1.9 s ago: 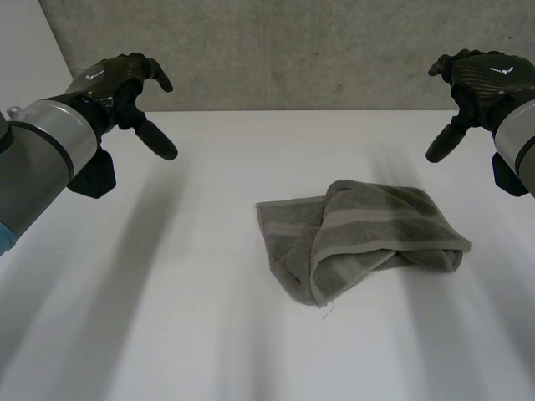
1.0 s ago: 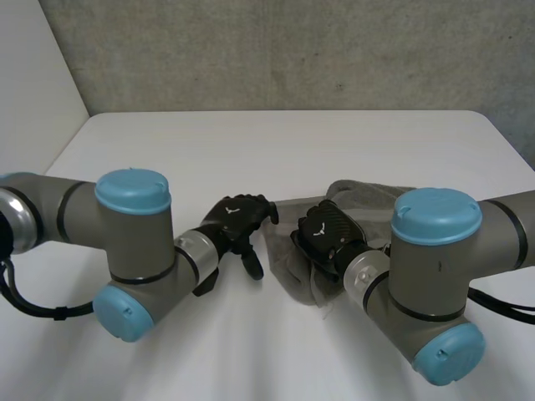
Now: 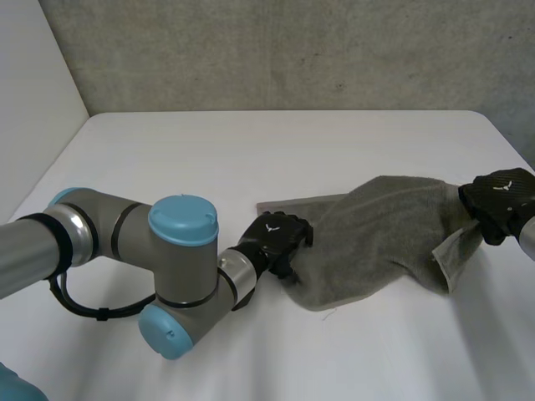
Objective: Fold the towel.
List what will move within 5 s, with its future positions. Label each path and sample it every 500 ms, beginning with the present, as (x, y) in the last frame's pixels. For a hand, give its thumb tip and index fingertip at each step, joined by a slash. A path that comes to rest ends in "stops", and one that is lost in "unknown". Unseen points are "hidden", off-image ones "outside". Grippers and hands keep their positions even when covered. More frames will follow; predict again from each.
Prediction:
grey towel: (370, 236) (361, 220) (284, 209) (251, 100) (272, 191) (283, 221) (286, 221) (288, 221) (288, 221) (302, 220) (298, 220)
left hand: (290, 277)/(310, 244) (257, 194)/(272, 168) (166, 141)/(184, 119) (147, 87)/(161, 69) (198, 212)/(212, 197) (182, 248)/(204, 209) (174, 268)/(194, 229) (179, 282)/(196, 250) (178, 267)/(191, 252) (150, 190)/(159, 177) (152, 196)/(159, 184)
right hand: (483, 229)/(465, 205) (482, 172)/(469, 156) (414, 132)/(394, 118) (360, 93)/(344, 75) (398, 168)/(385, 157) (431, 216)/(415, 160) (431, 238)/(409, 170) (425, 251)/(400, 183) (425, 252)/(400, 184) (431, 251)/(403, 176) (427, 288)/(403, 237)

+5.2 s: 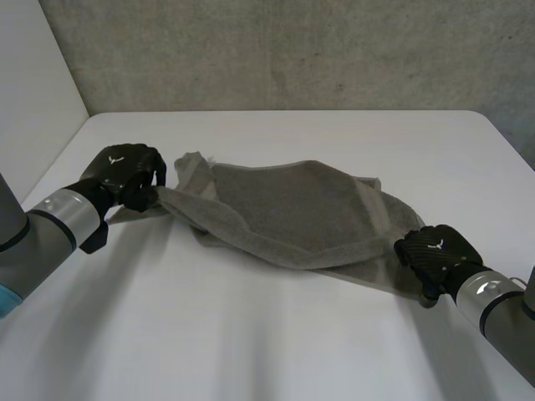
grey towel: (297, 221) (297, 221) (297, 221) (294, 219) (292, 212) (288, 184) (284, 155) (267, 132) (268, 171) (280, 198) (288, 212)
left hand: (152, 199)/(160, 186) (155, 204)/(162, 192) (156, 206)/(164, 195) (157, 206)/(164, 196) (155, 197)/(162, 185) (142, 143)/(150, 131) (130, 90)/(137, 77) (146, 133)/(152, 119) (135, 201)/(143, 190) (114, 172)/(123, 160) (169, 151)/(177, 140)
right hand: (425, 303)/(403, 261) (425, 301)/(402, 261) (425, 294)/(402, 255) (422, 284)/(402, 255) (420, 258)/(402, 237) (422, 169)/(407, 149) (424, 79)/(411, 60) (400, 132)/(387, 116) (427, 181)/(415, 168) (481, 174)/(469, 160) (445, 189)/(434, 176)

